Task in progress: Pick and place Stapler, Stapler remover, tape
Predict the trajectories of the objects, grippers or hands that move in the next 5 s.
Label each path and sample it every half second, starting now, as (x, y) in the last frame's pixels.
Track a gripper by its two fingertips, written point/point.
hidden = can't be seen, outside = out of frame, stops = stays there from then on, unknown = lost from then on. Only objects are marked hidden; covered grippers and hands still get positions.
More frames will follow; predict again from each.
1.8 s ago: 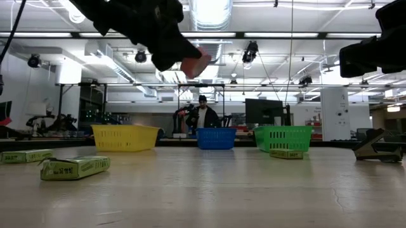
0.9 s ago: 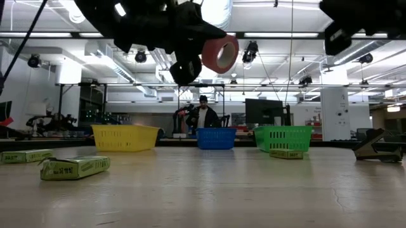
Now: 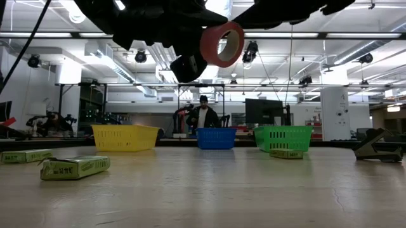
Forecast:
large red tape roll: (222, 44) (222, 42) (234, 54) (260, 83) (285, 113) (284, 120) (286, 132) (291, 136) stops
robot's left gripper: (229, 35)/(228, 26) (229, 32)/(228, 22) (229, 42)/(227, 23) (229, 46)/(227, 23) (202, 27)/(198, 1) (143, 49)/(140, 27) (119, 70)/(117, 50) (84, 49)/(63, 18) (18, 92)/outside outside outside
robot's right gripper: (241, 22)/(232, 26) (230, 33)/(223, 34) (243, 54)/(239, 53) (276, 79)/(276, 77) (288, 111)/(289, 108) (282, 115)/(283, 112) (281, 117)/(283, 112) (280, 103)/(282, 97) (278, 88)/(282, 85) stops

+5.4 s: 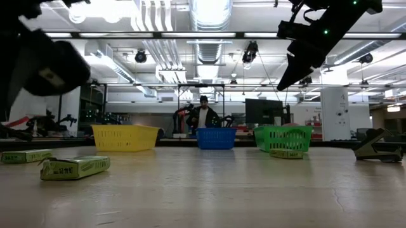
small red tape roll: hidden hidden (3, 147) (96, 80) (180, 28) (211, 10) (216, 13) (228, 23) (231, 26) stops
robot's left gripper: outside outside outside (128, 68)/(125, 66) (180, 18)/(182, 18) (203, 8)/(205, 7) (208, 6)/(211, 6) (221, 22)/(224, 22) (223, 22)/(226, 22) (226, 21)/(228, 21) (227, 20)/(231, 20)
robot's right gripper: (279, 90)/(282, 88) (280, 92)/(283, 90) (280, 91)/(283, 90) (275, 73)/(278, 78) (275, 46)/(275, 56) (274, 38)/(273, 52) (262, 12)/(264, 27) (237, 16)/(248, 33) (235, 17)/(248, 30) (234, 22)/(243, 33) (236, 27)/(240, 31)

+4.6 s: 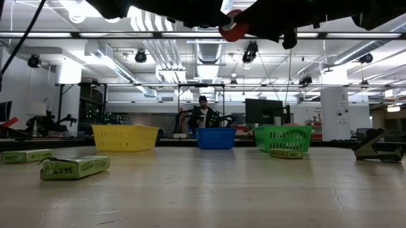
small red tape roll: (233, 26) (235, 27) (253, 46) (282, 84) (289, 109) (289, 120) (286, 127) stops
robot's left gripper: (226, 21)/(229, 21) (227, 19)/(233, 19) (224, 16)/(234, 16) (226, 13)/(235, 12) (226, 13)/(236, 12) (226, 13)/(236, 12) (226, 15)/(236, 13) (220, 16)/(228, 10) (152, 69)/(159, 62) (92, 126)/(103, 124) (120, 112)/(129, 101)
robot's right gripper: (234, 23)/(241, 32) (236, 27)/(240, 31) (253, 44)/(257, 45) (284, 83)/(286, 80) (285, 105)/(286, 100) (284, 114)/(286, 104) (267, 77)/(272, 76) (269, 62)/(269, 62) (281, 65)/(281, 65) (288, 74)/(288, 74) (285, 74)/(285, 74)

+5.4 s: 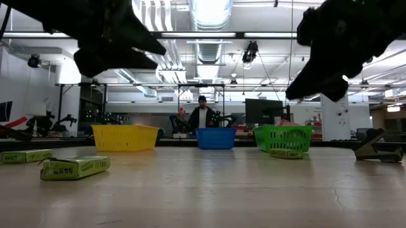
green staple box: (286, 153) (286, 153) (284, 152) (280, 151) (276, 149) (254, 124) (220, 85) (205, 67) (202, 67) stops
robot's left gripper: (157, 65)/(166, 51) (165, 49)/(174, 38) (164, 53)/(172, 43) (164, 53)/(173, 43) (162, 57)/(171, 47) (170, 57)/(173, 52) (175, 60)/(177, 54) (177, 59)/(180, 53) (185, 62)/(188, 54) (190, 63)/(193, 56) (192, 62)/(193, 59)
robot's right gripper: (287, 94)/(287, 96) (270, 132)/(280, 137) (277, 142)/(288, 142) (283, 160)/(292, 157) (281, 154)/(284, 151) (261, 134)/(261, 133) (224, 85)/(225, 85) (212, 71)/(213, 72) (210, 72)/(211, 72) (209, 73)/(210, 73) (206, 71)/(207, 71)

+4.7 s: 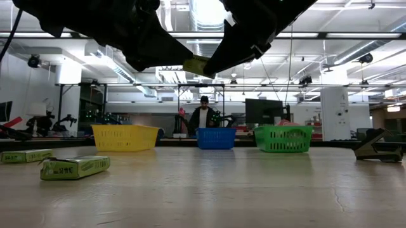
green staple box: (200, 67) (199, 67) (199, 71) (199, 76) (195, 83) (200, 98) (211, 119) (215, 139) (215, 142) stops
robot's left gripper: (191, 63)/(193, 58) (192, 63)/(193, 61) (194, 66)/(194, 65) (191, 71)/(192, 70) (187, 82)/(189, 81) (199, 91)/(201, 90) (206, 116)/(209, 115) (200, 123)/(205, 122) (204, 107)/(214, 104) (201, 78)/(210, 70) (155, 84)/(153, 70)
robot's right gripper: (207, 72)/(208, 72) (205, 71)/(206, 71) (205, 74)/(208, 74) (230, 76)/(237, 72) (245, 78)/(252, 75) (257, 84)/(263, 81) (265, 83)/(270, 80) (265, 83)/(270, 80) (264, 83)/(270, 79) (274, 78)/(278, 76) (276, 76)/(280, 74)

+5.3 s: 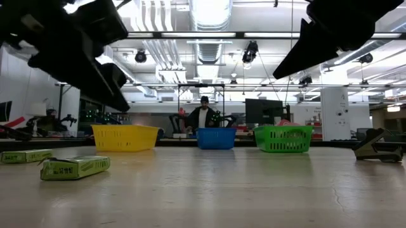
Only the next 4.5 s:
green staple box with torn flap: (75, 168) (75, 168) (75, 168) (89, 164) (103, 160) (123, 145) (169, 91) (200, 52) (207, 41) (207, 41)
robot's left gripper: (127, 109)/(113, 98) (113, 119)/(78, 105) (94, 166)/(49, 164) (94, 187)/(44, 207) (97, 190)/(55, 214) (148, 130)/(141, 145) (185, 69)/(190, 82) (197, 49)/(205, 61) (204, 36)/(213, 49) (204, 36)/(212, 49)
robot's right gripper: (276, 75)/(279, 73) (276, 79)/(280, 77) (276, 80)/(280, 78) (276, 79)/(280, 78) (271, 74)/(276, 74) (252, 54)/(259, 64) (224, 46)/(231, 61) (208, 37)/(215, 57) (203, 28)/(208, 46) (205, 38)/(206, 41)

